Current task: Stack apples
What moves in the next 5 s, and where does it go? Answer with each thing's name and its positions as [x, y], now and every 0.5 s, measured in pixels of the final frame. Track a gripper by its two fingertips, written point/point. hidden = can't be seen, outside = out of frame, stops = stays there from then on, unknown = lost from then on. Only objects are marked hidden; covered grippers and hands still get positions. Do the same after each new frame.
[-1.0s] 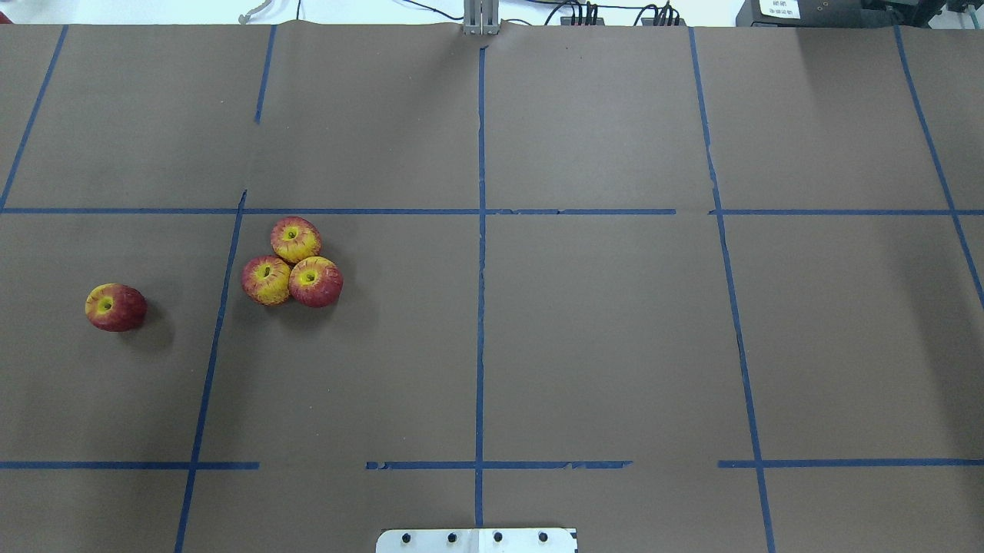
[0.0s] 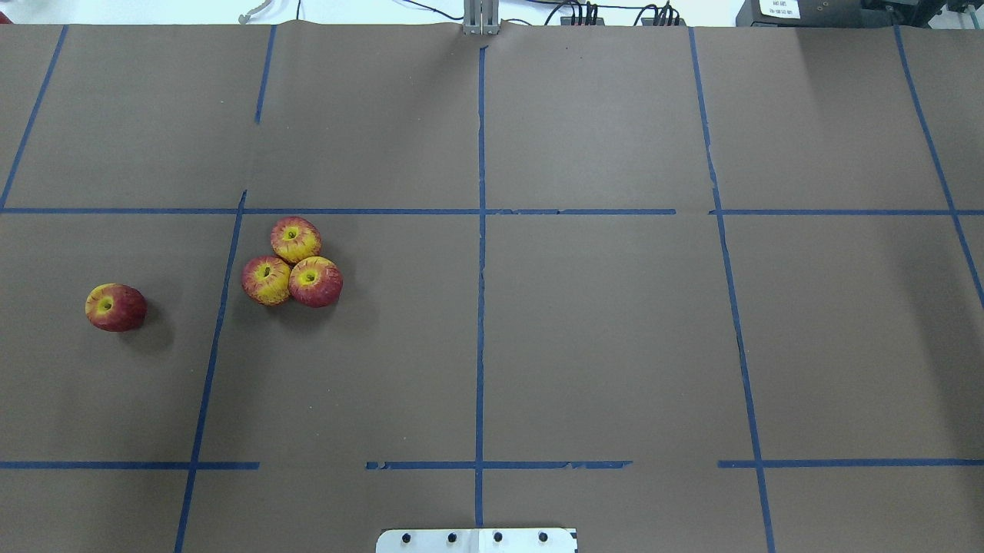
red and yellow apple: [115, 307] [115, 307] [115, 307] [115, 307] [115, 307] [118, 306] [126, 301] [190, 275] [260, 260] [278, 262] [280, 259]
robot's left gripper: outside outside [38, 251]/[94, 257] [61, 269]/[119, 274] [86, 290]/[142, 295] [87, 297]/[143, 301] [107, 292]/[149, 296] [176, 258]/[221, 258] [242, 253]/[289, 249] [265, 259]/[311, 255] [257, 252]/[303, 248]

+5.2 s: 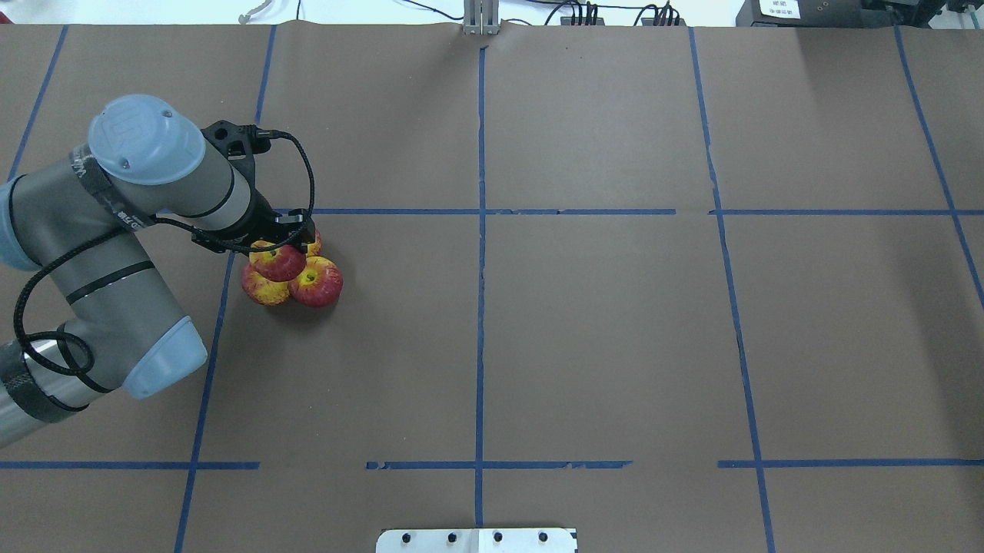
robot's left gripper: [256, 251]/[302, 247] [257, 250]/[303, 246] [242, 233]/[302, 227] [115, 195]/[182, 201] outside outside outside outside outside outside outside

